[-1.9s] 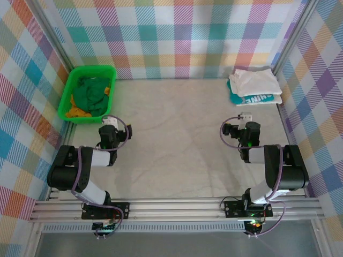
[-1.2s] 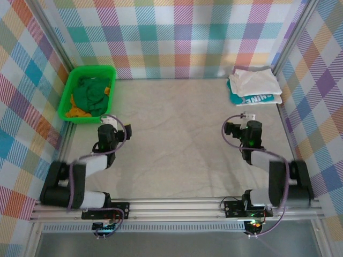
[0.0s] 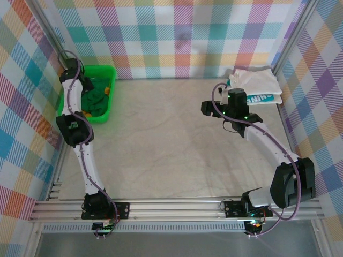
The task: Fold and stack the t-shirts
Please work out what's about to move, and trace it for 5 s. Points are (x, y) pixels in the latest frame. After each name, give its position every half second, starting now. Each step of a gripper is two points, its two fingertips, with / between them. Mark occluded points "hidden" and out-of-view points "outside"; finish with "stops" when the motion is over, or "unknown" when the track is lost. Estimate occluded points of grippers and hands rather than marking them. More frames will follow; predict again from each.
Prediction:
green t-shirt: (92, 96) (92, 96) (94, 83) (156, 72) (174, 103) (192, 134) (191, 134) (191, 134) (189, 134) (185, 133) (181, 133)
robot's left gripper: (81, 92)/(89, 88) (88, 95)/(88, 95) (89, 53)/(89, 53) (151, 38)/(151, 38) (185, 124)/(185, 124) (181, 126)/(181, 126) (162, 121)/(172, 125) (184, 113)/(196, 120) (185, 129)/(185, 129) (171, 110)/(171, 111) (159, 121)/(164, 122)
robot's right gripper: (204, 105)/(219, 105) (202, 106)/(217, 106) (201, 106)/(215, 106) (209, 97)/(225, 98) (220, 105)/(235, 109) (208, 133)/(220, 137) (209, 128)/(209, 128) (212, 125)/(219, 127) (211, 127)/(214, 128) (214, 112)/(217, 114) (204, 127)/(211, 132)

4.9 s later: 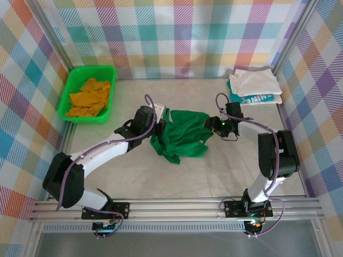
green t-shirt: (182, 133) (177, 134) (176, 135) (176, 135) (176, 135) (173, 133) (170, 134) (198, 131) (218, 129) (207, 134) (197, 138)
robot's left gripper: (163, 121)/(163, 121) (183, 131)/(192, 143) (195, 149)/(202, 164) (196, 142)/(196, 142) (205, 140)/(210, 148) (192, 132)/(193, 132) (179, 126)/(179, 126) (184, 105)/(184, 105) (203, 105)/(203, 105) (148, 97)/(149, 97) (119, 122)/(135, 122)
robot's right gripper: (205, 126)/(212, 130) (206, 128)/(207, 129) (210, 123)/(210, 123) (213, 125)/(216, 126) (217, 124)/(223, 127) (209, 126)/(215, 130) (204, 126)/(204, 126) (218, 95)/(218, 95) (265, 66)/(265, 66) (188, 39)/(188, 39) (175, 79)/(183, 80)

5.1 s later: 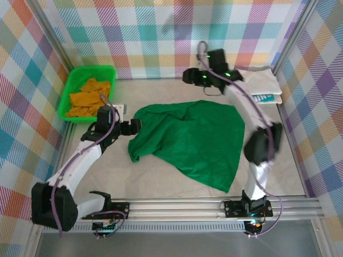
green t-shirt: (195, 139) (195, 139) (195, 139) (195, 139) (193, 137) (189, 135) (188, 134) (188, 134) (187, 131) (185, 128) (183, 129)
robot's left gripper: (122, 123)/(138, 123) (172, 104)/(184, 114) (176, 115)/(181, 120) (178, 110)/(178, 110) (164, 75)/(165, 75) (130, 68)/(146, 72) (128, 115)/(141, 113) (129, 148)/(143, 145) (137, 152)/(137, 152) (128, 125)/(128, 125) (155, 125)/(156, 124)
robot's right gripper: (183, 78)/(192, 79) (215, 119)/(223, 123) (216, 116)/(224, 120) (217, 116)/(224, 121) (218, 117)/(225, 122) (219, 116)/(226, 121) (218, 123)/(224, 127) (221, 133)/(228, 137) (211, 133)/(215, 135) (222, 120)/(226, 122) (222, 121)/(226, 123)

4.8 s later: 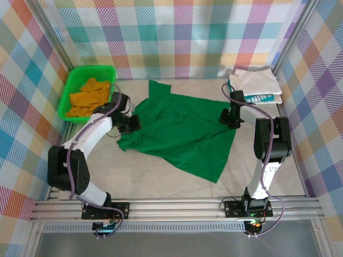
green t-shirt: (183, 130) (183, 129) (183, 129) (183, 128) (181, 129) (179, 129) (179, 129) (178, 129) (175, 131) (174, 130) (175, 125)
robot's left gripper: (139, 129)/(140, 128) (128, 134)/(138, 132) (125, 146)/(137, 144) (133, 136)/(134, 136) (129, 131)/(133, 129) (126, 138)/(131, 136) (142, 94)/(144, 93) (157, 105)/(157, 105) (145, 109)/(145, 109) (146, 108)/(147, 108) (140, 97)/(140, 97)
robot's right gripper: (222, 121)/(226, 123) (220, 123)/(224, 125) (208, 138)/(213, 140) (207, 151)/(213, 153) (222, 140)/(227, 143) (208, 143)/(213, 145) (208, 115)/(213, 117) (207, 111)/(212, 113) (206, 115)/(211, 117) (205, 112)/(210, 115) (210, 103)/(214, 106)

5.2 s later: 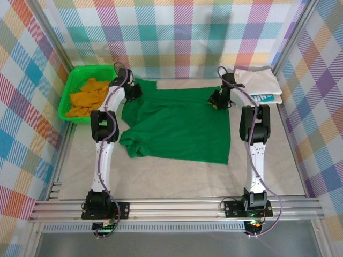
robot's left gripper: (140, 95)/(140, 95) (128, 99)/(135, 95) (120, 149)/(128, 144) (135, 153)/(137, 151) (140, 134)/(140, 134) (140, 139)/(140, 138) (144, 150)/(144, 150) (134, 152)/(140, 148) (126, 152)/(134, 146) (129, 133)/(130, 132) (119, 126)/(124, 124)
robot's right gripper: (210, 103)/(214, 106) (209, 93)/(215, 96) (217, 146)/(224, 149) (217, 156)/(225, 161) (222, 153)/(227, 156) (225, 149)/(229, 152) (224, 150)/(229, 153) (224, 149)/(230, 152) (224, 139)/(229, 143) (221, 132)/(226, 135) (219, 128)/(224, 131)

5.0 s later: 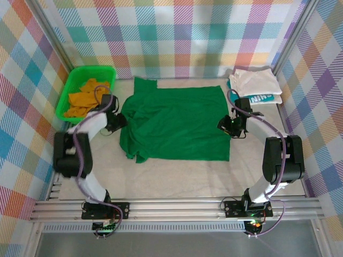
robot's left gripper: (118, 127)/(124, 124) (118, 157)/(127, 152) (134, 154)/(135, 153) (133, 145)/(134, 145) (134, 148)/(135, 148) (133, 138)/(138, 135) (124, 149)/(133, 145) (127, 165)/(135, 161) (134, 156)/(139, 154) (134, 146)/(134, 146) (133, 155)/(134, 154)
robot's right gripper: (219, 128)/(224, 131) (216, 131)/(221, 134) (213, 131)/(218, 134) (214, 132)/(220, 135) (215, 134)/(221, 137) (215, 132)/(221, 135) (213, 133)/(219, 136) (212, 131)/(217, 134) (212, 131)/(218, 134) (215, 137)/(222, 140) (222, 154)/(231, 159)

